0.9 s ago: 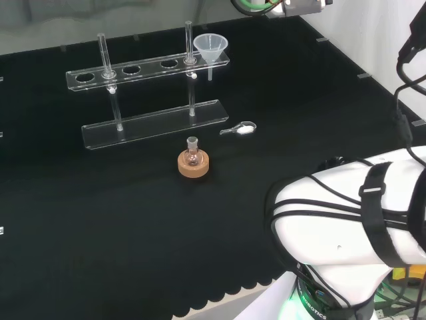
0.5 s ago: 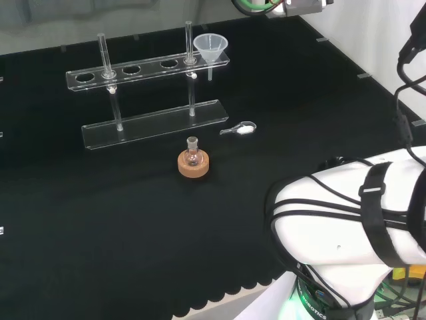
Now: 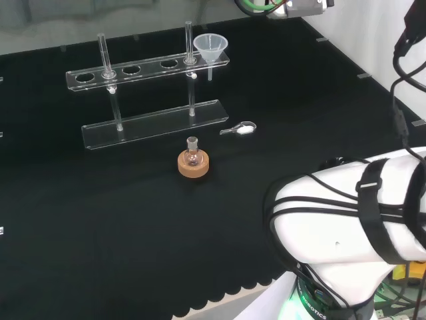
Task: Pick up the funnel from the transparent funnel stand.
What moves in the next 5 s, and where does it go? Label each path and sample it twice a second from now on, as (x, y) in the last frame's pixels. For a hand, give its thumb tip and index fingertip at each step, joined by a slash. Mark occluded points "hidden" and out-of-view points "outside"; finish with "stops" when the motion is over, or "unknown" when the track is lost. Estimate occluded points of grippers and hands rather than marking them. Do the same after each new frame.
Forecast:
robot hand: outside outside (223, 2)/(250, 0) (213, 12)/(240, 5) (202, 22)/(230, 10) (202, 35)/(228, 16) (202, 48)/(225, 22) (202, 54)/(224, 28) (204, 57)/(222, 33) (209, 58)/(218, 36) (211, 53)/(217, 31)

